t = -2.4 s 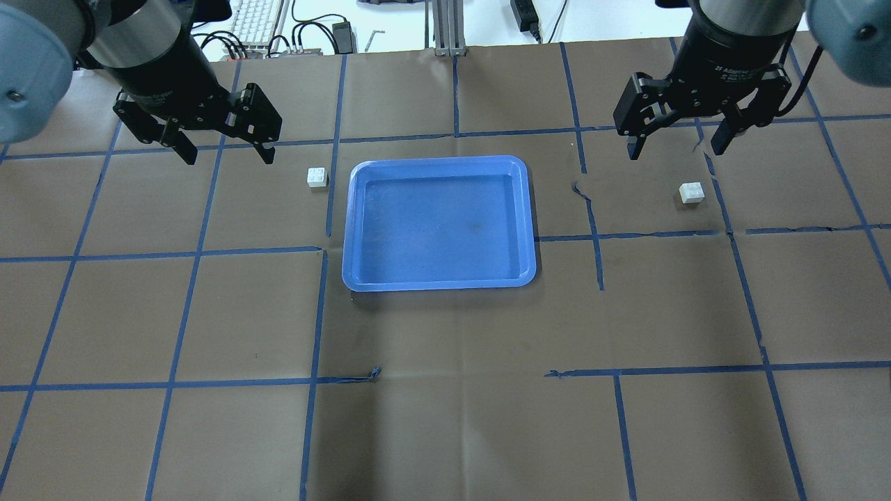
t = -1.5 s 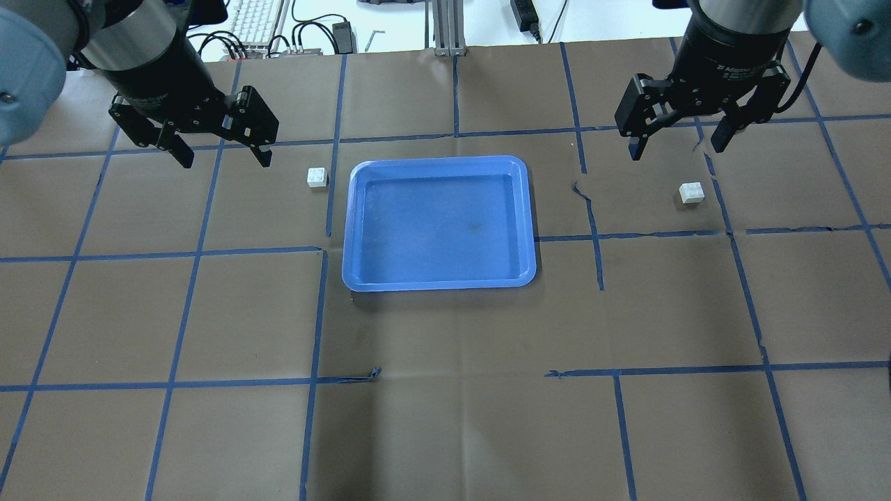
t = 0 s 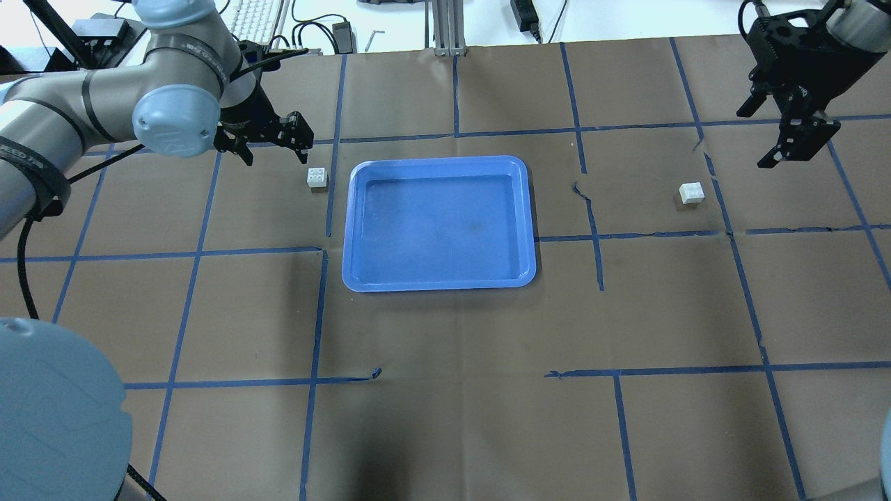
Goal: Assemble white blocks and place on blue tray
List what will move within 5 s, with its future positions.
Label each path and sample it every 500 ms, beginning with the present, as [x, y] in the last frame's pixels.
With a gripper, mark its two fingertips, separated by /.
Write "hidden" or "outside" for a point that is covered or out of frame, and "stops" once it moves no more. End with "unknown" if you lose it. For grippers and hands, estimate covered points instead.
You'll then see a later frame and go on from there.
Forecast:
small white block: [317, 177] [317, 177] [313, 177] [309, 177] [310, 172] [314, 165] [344, 177] [376, 191] [408, 205] [426, 222] [433, 231]
small white block: [691, 193] [691, 193] [691, 193] [691, 193] [691, 194] [692, 196] [683, 185] [674, 173] [664, 161] [651, 162] [641, 165]
robot's left gripper: [253, 160]/[303, 158] [272, 169]/[317, 167] [282, 178]/[325, 176] [292, 181]/[322, 179] [298, 178]/[315, 177] [312, 165]/[329, 168] [363, 169]/[376, 180] [393, 184]/[399, 199] [413, 218]/[415, 234] [425, 223]/[426, 239] [428, 221]/[430, 239]
robot's right gripper: [761, 166]/[743, 119] [735, 179]/[719, 136] [719, 194]/[705, 152] [706, 216]/[692, 176] [703, 218]/[690, 179] [697, 208]/[690, 188] [700, 195]/[696, 179] [687, 172]/[682, 155] [656, 174]/[651, 156] [649, 174]/[644, 157] [648, 174]/[644, 157]

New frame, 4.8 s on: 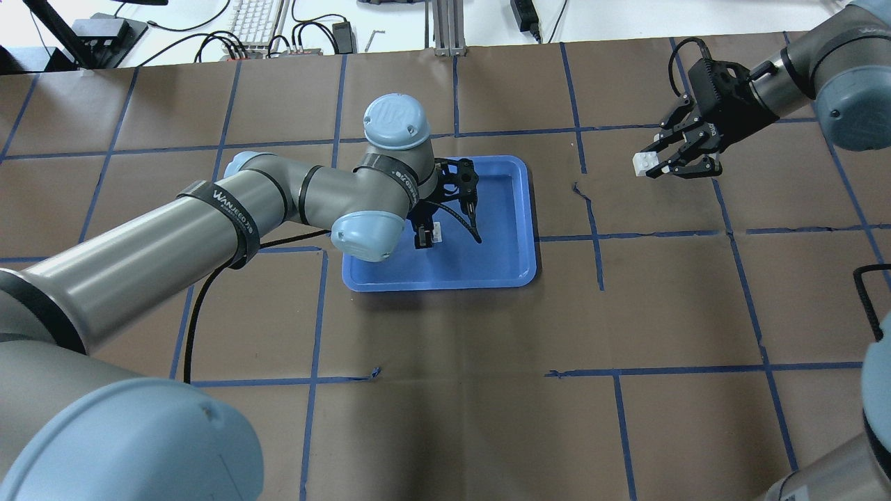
small white block: [645, 164] [638, 165] [631, 165] [589, 170] [526, 176] [477, 204] [461, 217] [452, 225] [448, 231] stops
robot's left gripper: [427, 224]/[428, 241] [429, 214]/[431, 238] [410, 190]/[414, 224] [351, 173]/[358, 211] [295, 167]/[310, 206] [253, 151]/[292, 186] [228, 150]/[294, 164] [224, 149]/[295, 146] stops
robot's right gripper: [649, 174]/[644, 157] [648, 175]/[643, 157] [643, 175]/[638, 157] [594, 179]/[590, 162] [519, 188]/[519, 171] [474, 214]/[475, 197] [459, 228]/[459, 211] [454, 234]/[455, 218] [450, 241]/[451, 224] stops

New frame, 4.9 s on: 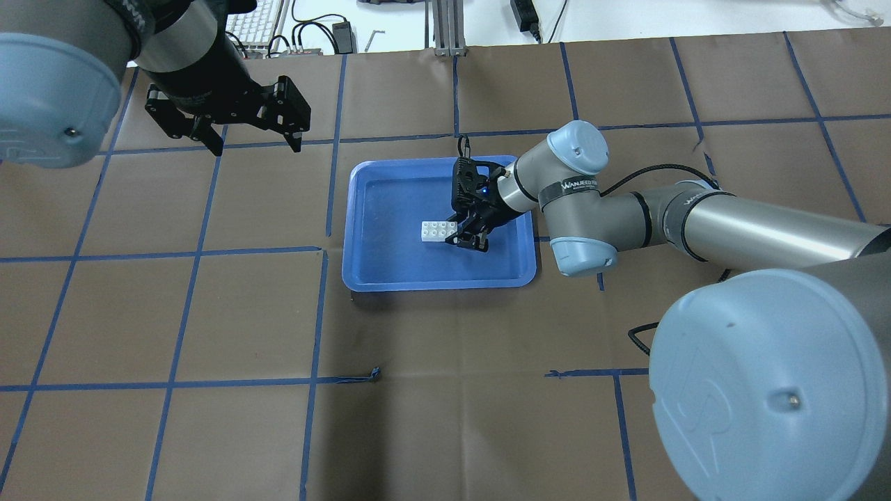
robot's right gripper: [449, 239]/[450, 223] [449, 239]/[450, 223] [449, 240]/[450, 224] [449, 242]/[450, 224] [449, 242]/[450, 223] [449, 243]/[451, 217] [458, 214]/[465, 171] [493, 179]/[513, 138] [541, 160]/[580, 129] [609, 156]/[670, 143] [623, 139]/[697, 135]

